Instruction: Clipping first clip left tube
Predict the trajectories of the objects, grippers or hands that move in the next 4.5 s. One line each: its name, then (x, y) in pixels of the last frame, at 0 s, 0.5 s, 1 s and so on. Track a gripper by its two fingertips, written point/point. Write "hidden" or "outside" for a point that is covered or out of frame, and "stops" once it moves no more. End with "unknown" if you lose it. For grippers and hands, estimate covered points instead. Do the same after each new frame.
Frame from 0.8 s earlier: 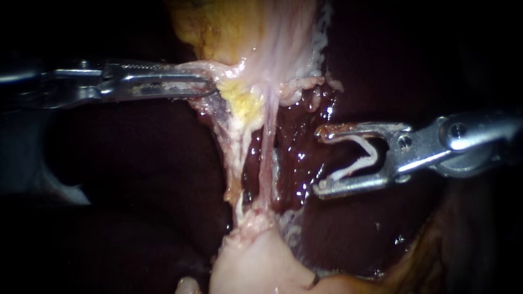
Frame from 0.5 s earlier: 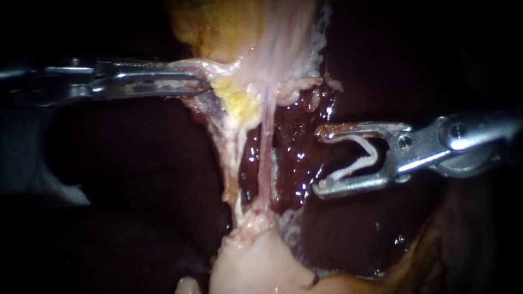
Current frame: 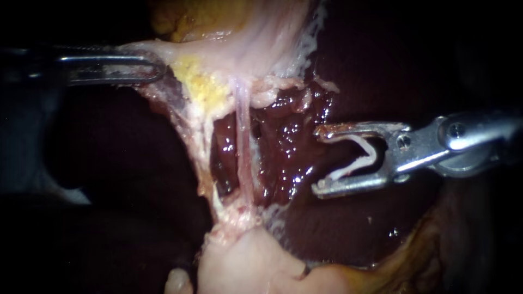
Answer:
white surgical clip: (353, 155) (293, 189) (250, 198) (252, 188) (219, 210) (197, 222) (186, 221) (178, 228) (182, 238) (184, 238)
right gripper: (315, 133)/(313, 190) (259, 168)/(257, 221) (219, 180)/(217, 229) (223, 169)/(220, 216) (191, 192)/(190, 239) (170, 206)/(168, 251) (161, 207)/(153, 248) (154, 215)/(143, 254) (158, 225)/(149, 263) (160, 225)/(151, 263)

